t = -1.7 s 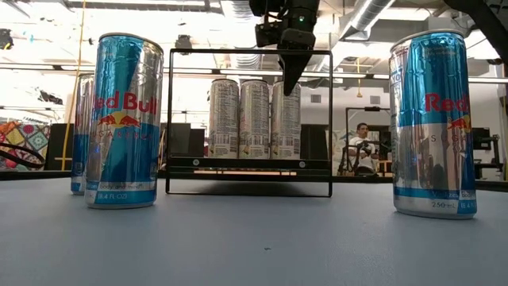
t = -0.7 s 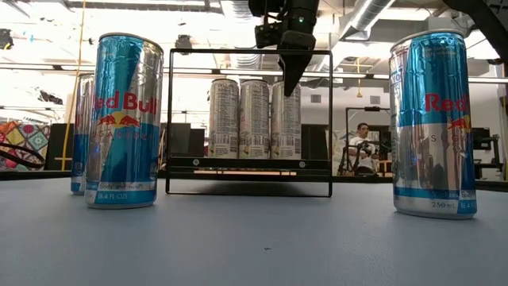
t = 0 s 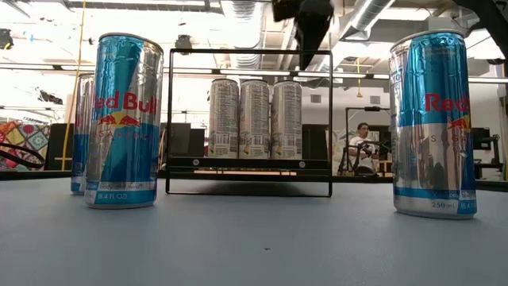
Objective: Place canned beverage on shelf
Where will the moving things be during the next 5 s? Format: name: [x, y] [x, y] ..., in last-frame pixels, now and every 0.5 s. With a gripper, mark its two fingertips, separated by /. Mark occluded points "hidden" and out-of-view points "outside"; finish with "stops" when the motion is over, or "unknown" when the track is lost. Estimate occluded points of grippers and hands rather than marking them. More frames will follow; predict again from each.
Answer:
blue and silver Red Bull can: [96, 134] [96, 134] [96, 134] [96, 134] [96, 134] [96, 134] [96, 134] [96, 134] [96, 134] [96, 134] [106, 125]
robot's left gripper: outside outside outside outside outside outside [110, 39]/[97, 13] [128, 57]/[120, 38] [133, 67]/[126, 51] [130, 92]/[126, 84] [127, 90]/[123, 82]
robot's right gripper: [304, 69]/[302, 73] [311, 9]/[309, 25] outside outside outside outside outside outside outside outside outside

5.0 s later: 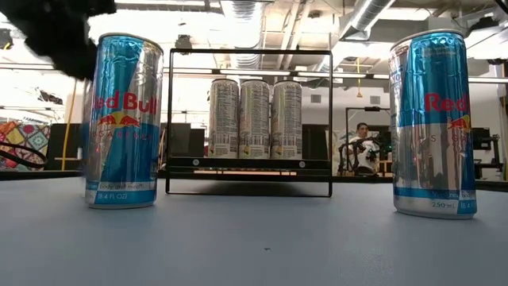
blue and silver Red Bull can: [106, 125] [136, 107] [162, 103] [186, 108] [211, 118] stops
robot's left gripper: [127, 90]/[123, 82] [158, 58]/[146, 48] [195, 60]/[183, 50] [212, 87]/[202, 80] [219, 76]/[209, 67] [219, 74]/[211, 67] [218, 51]/[213, 43] outside outside outside [164, 8]/outside

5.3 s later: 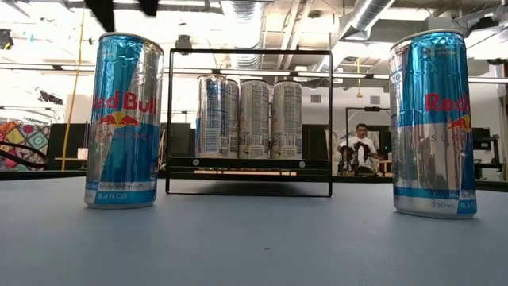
blue and silver Red Bull can: [125, 121] [125, 121] [125, 121] [124, 121] [125, 121] [146, 107] [191, 72] [236, 37] [262, 28] [261, 57] [260, 87]
robot's left gripper: [122, 28]/[157, 21] [110, 27]/[156, 22] [127, 33]/[177, 28] [128, 32]/[175, 28] [114, 66]/[161, 65] [140, 71]/[182, 67] outside outside [266, 10]/outside [272, 21]/[263, 7] [270, 57]/[256, 49]

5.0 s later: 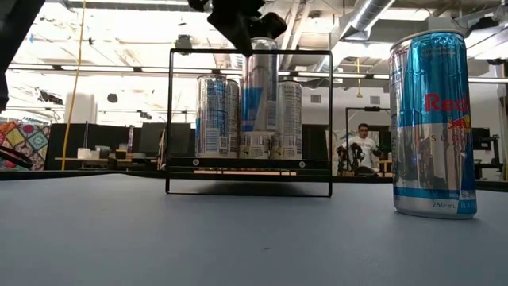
blue and silver Red Bull can: [260, 87] [256, 103] [257, 103] [259, 106] [259, 110] [262, 113] [266, 116] stops
robot's left gripper: [270, 57]/[256, 49] [267, 73]/[250, 67] [268, 73]/[250, 67] [270, 74]/[251, 68] [271, 79]/[251, 73] [277, 80]/[255, 75] [273, 73]/[255, 70] [259, 71]/[260, 66] [257, 57]/[273, 46] [260, 53]/[282, 44] [265, 65]/[286, 60]

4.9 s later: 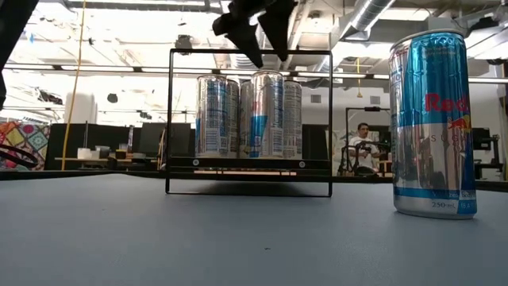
blue and silver Red Bull can: [267, 116] [267, 116] [267, 116] [267, 116] [267, 116] [267, 116] [267, 116] [265, 115] [259, 118] [254, 119] [254, 119]
robot's left gripper: [264, 62]/[286, 56] [275, 65]/[297, 55] [271, 70]/[292, 58] [270, 77]/[290, 63] [265, 75]/[283, 66] [262, 91]/[278, 84] [264, 90]/[274, 85] [260, 93]/[260, 89] [249, 97]/[248, 93] [253, 92]/[253, 88] [259, 92]/[262, 87]

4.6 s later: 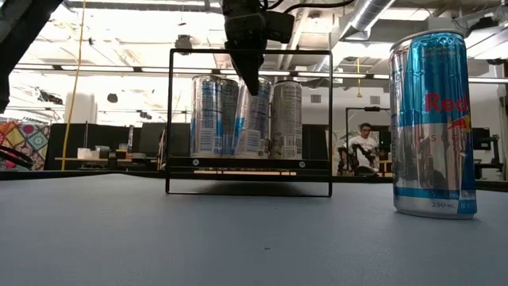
blue and silver Red Bull can: [206, 118] [206, 118] [206, 118] [206, 118] [206, 118] [206, 118] [211, 118] [219, 119] stops
robot's left gripper: [256, 92]/[256, 88] [259, 93]/[262, 86] [258, 90]/[262, 82] [220, 43]/[224, 34] [180, 59]/[180, 58] [187, 88]/[187, 88] [199, 83]/[199, 83] [209, 75]/[209, 75] [203, 73]/[203, 73] [203, 43]/[203, 43] [198, 46]/[198, 46]
robot's right gripper: outside outside outside outside outside outside outside outside outside outside/[295, 8] [261, 28]/[261, 28]

